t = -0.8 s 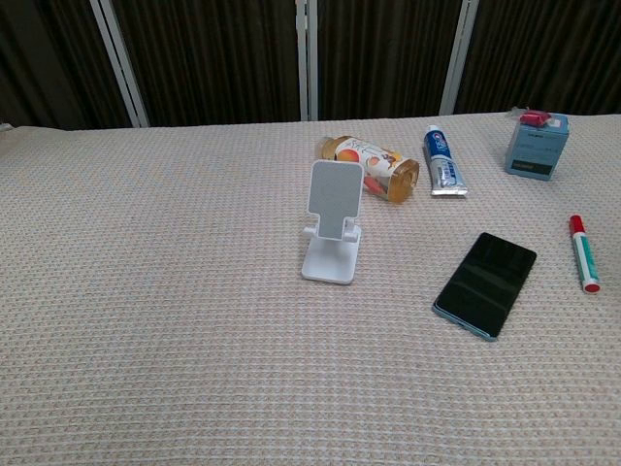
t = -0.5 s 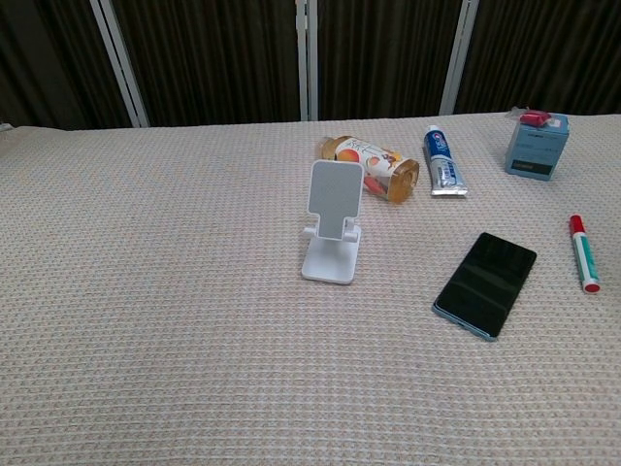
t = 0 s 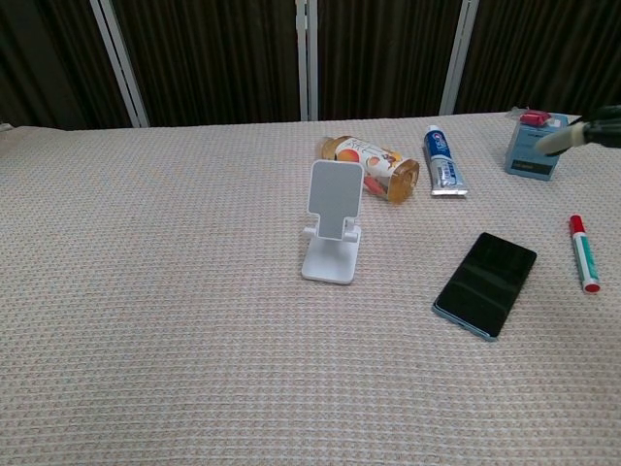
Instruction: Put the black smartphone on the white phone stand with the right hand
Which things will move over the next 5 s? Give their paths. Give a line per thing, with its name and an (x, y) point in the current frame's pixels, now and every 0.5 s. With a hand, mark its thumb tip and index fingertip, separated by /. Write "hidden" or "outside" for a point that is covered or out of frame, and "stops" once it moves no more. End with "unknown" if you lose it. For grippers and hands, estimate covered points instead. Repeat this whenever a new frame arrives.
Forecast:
black smartphone: (486, 285) (486, 285) (486, 285) (488, 286) (489, 280) (480, 238) (435, 153) (361, 115) (324, 146) (335, 163) (339, 169)
silver five-fingered robot hand: (619, 206)/(537, 148) (521, 289)/(425, 236) (522, 300)/(428, 264) (522, 304)/(436, 275) (520, 302)/(442, 275) (509, 265)/(432, 234) (463, 185)/(383, 169) (387, 154)/(309, 159) (352, 185)/(277, 195) (364, 200)/(290, 208) (368, 205)/(294, 212)

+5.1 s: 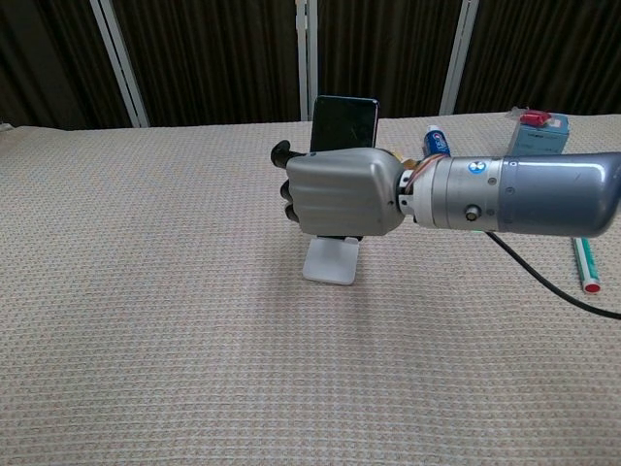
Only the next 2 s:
silver five-fingered robot hand: (369, 206)/(295, 213) (368, 203)/(275, 203) (438, 139)/(333, 120) (537, 83)/(459, 48) (619, 58)/(594, 13)

